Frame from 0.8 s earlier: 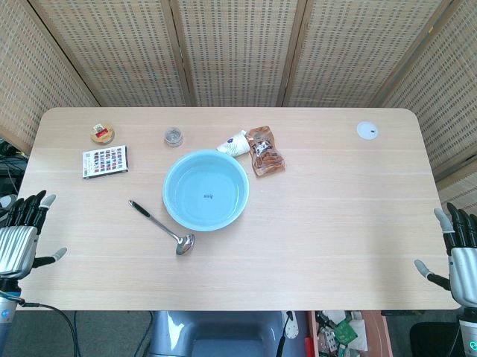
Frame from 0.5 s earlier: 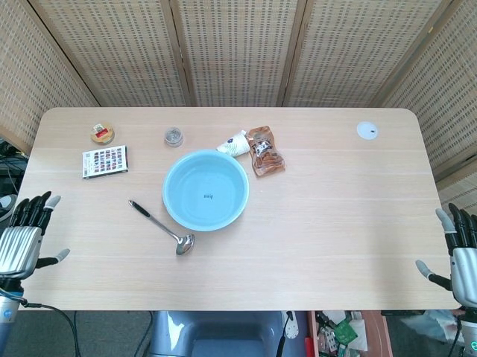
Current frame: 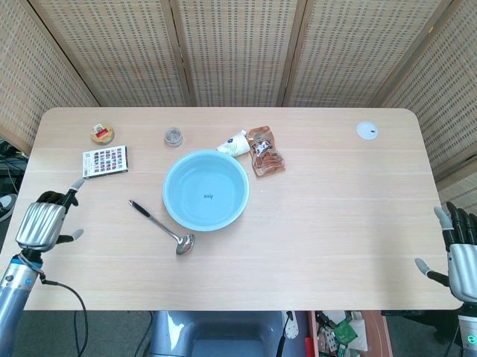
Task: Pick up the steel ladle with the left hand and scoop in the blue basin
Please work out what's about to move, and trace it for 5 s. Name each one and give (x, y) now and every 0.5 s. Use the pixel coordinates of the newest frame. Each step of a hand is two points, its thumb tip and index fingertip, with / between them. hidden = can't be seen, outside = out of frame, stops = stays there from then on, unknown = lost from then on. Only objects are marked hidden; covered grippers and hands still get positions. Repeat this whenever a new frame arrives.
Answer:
steel ladle with black handle: (164, 228) (164, 228) (164, 228) (164, 228) (166, 228) (168, 228) (167, 228) (166, 228) (167, 227) (176, 202) (186, 173)
left robot hand: (82, 231)/(83, 179) (115, 215)/(128, 184) (124, 216)/(138, 191) (135, 216)/(148, 198) (147, 215)/(157, 202) (153, 214)/(162, 202) (151, 213)/(162, 202) (147, 212)/(158, 200) (144, 209)/(156, 196) (150, 186)/(161, 170) (160, 158)/(170, 141)

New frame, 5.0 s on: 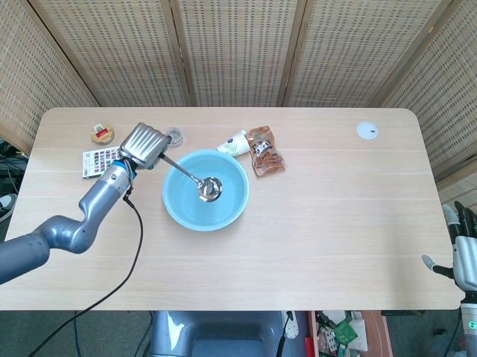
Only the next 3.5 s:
steel ladle with black handle: (186, 173) (196, 168) (201, 173) (206, 178) (208, 177) (203, 174) (197, 172) (192, 174)
left robot hand: (160, 158)/(170, 141) (177, 158)/(185, 141) (189, 163)/(197, 148) (196, 168)/(205, 153) (197, 168)/(206, 152) (188, 163)/(196, 147) (177, 159)/(185, 142) (171, 158)/(180, 141)

